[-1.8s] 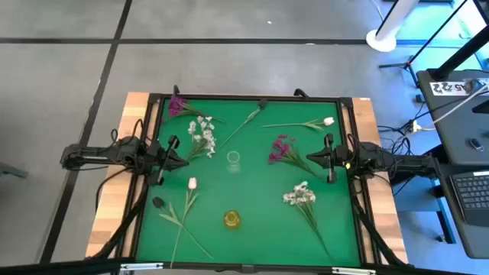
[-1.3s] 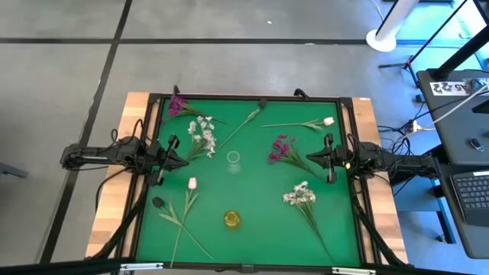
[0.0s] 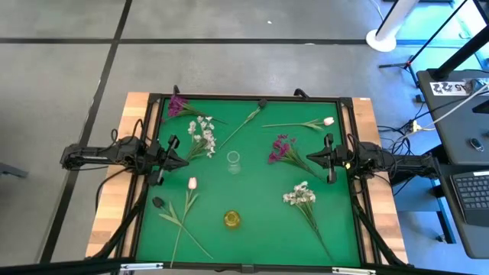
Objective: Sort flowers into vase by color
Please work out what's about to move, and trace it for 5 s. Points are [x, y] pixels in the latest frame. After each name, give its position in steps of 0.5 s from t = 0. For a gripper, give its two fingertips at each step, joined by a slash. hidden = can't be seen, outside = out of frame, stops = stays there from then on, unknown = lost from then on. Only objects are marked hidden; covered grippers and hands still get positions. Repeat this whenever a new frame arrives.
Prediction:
robot's left gripper: [187, 165]/[187, 165] [187, 165]/[187, 165] [187, 165]/[187, 165] [187, 165]/[187, 165] [188, 165]/[188, 165] [185, 159]/[185, 159] [189, 136]/[189, 139] [200, 146]/[201, 149] [193, 146]/[196, 150] [189, 148]/[192, 152] [189, 156]/[192, 160]

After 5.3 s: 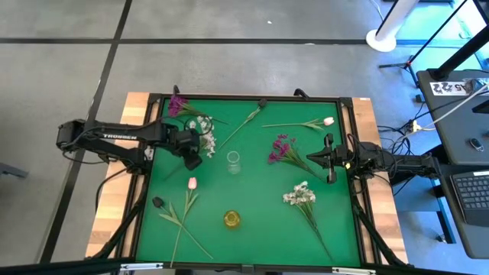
white flower bunch: [198, 143] [198, 143] [198, 143] [197, 143] [202, 130] [209, 107] [221, 104] [232, 114] [236, 116] [234, 126] [232, 129]
robot's left gripper: [190, 151]/[195, 157] [180, 148]/[189, 157] [183, 154]/[191, 162] [186, 159]/[189, 162] [192, 154]/[192, 155] [216, 126]/[216, 126] [230, 138]/[230, 139] [234, 140]/[234, 140] [235, 142]/[235, 145] [233, 143]/[235, 148] [223, 136]/[227, 147]

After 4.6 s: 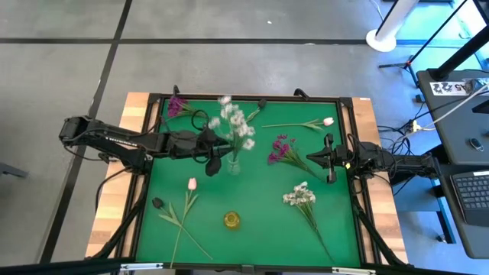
robot's left gripper: [233, 143]/[235, 149] [218, 134]/[222, 145] [198, 136]/[202, 146] [180, 119]/[189, 126] [196, 129]/[203, 137] [210, 141]/[213, 152] [213, 130]/[216, 140] [208, 135]/[212, 145] [205, 143]/[209, 153] stops
robot's right gripper: [306, 158]/[306, 157] [306, 158]/[306, 157] [306, 158]/[306, 157] [306, 158]/[306, 157] [306, 158]/[306, 157] [309, 152]/[309, 151] [316, 140]/[316, 139] [301, 146]/[301, 145] [302, 165]/[306, 155] [297, 162]/[302, 153] [295, 159]/[297, 155]

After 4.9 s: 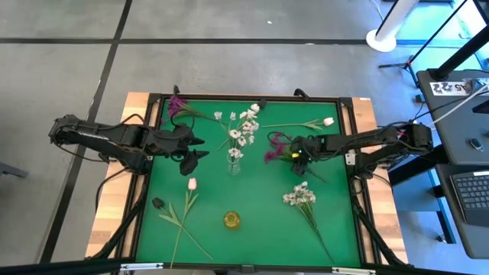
purple flower bunch: [287, 154] [293, 145] [298, 136] [303, 127] [298, 155] [271, 182] [257, 203] [242, 210] [232, 211] [224, 211] [222, 211]
robot's right gripper: [294, 161]/[297, 155] [296, 155]/[296, 155] [297, 142]/[297, 142] [300, 139]/[300, 139] [285, 165]/[285, 165] [255, 192]/[255, 192] [245, 211]/[245, 211] [234, 213]/[233, 213] [228, 211]/[228, 211] [224, 212]/[223, 207] [225, 213]/[224, 205]

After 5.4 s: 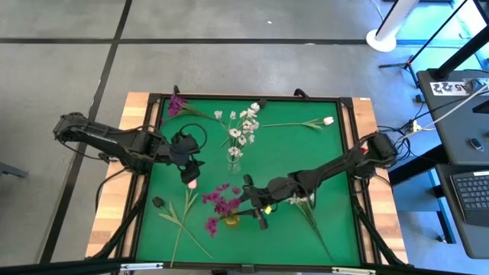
black tulip: [176, 222] [176, 222] [176, 222] [176, 222] [176, 222] [175, 218] [173, 210] [178, 190] [186, 176] [194, 162] [201, 151]
robot's left gripper: [199, 154]/[203, 164] [174, 177]/[179, 185] [169, 203]/[172, 214] [170, 212]/[170, 224] [174, 210]/[174, 220] [162, 203]/[162, 203] [167, 200]/[167, 201] [183, 182]/[183, 182] [197, 148]/[197, 148] [202, 137]/[202, 137] [204, 151]/[204, 151]
robot's right gripper: [234, 214]/[231, 206] [251, 207]/[249, 199] [257, 198]/[255, 190] [257, 198]/[255, 190] [257, 198]/[255, 190] [257, 198]/[255, 190] [258, 194]/[256, 186] [258, 186]/[257, 177] [252, 173]/[252, 164] [249, 159]/[248, 151] [251, 157]/[252, 148]

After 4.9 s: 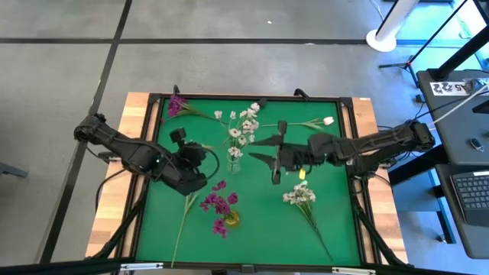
black tulip: [201, 150] [202, 154] [206, 159] [206, 160] [207, 161] [207, 161] [208, 160] [212, 150] [219, 153] [223, 154] [234, 154]
robot's left gripper: [205, 151]/[205, 151] [203, 157]/[203, 157] [201, 167]/[201, 167] [202, 171]/[202, 171] [201, 175]/[201, 175] [202, 175]/[202, 176] [196, 165]/[197, 171] [194, 153]/[195, 162] [187, 148]/[189, 157] [178, 138]/[180, 147] [177, 136]/[180, 144]
robot's right gripper: [249, 154]/[250, 145] [244, 168]/[244, 160] [226, 167]/[225, 162] [227, 161]/[225, 156] [230, 157]/[229, 154] [233, 154]/[233, 154] [236, 150]/[236, 150] [245, 145]/[245, 144] [254, 166]/[254, 166] [257, 159]/[257, 159] [263, 160]/[263, 160]

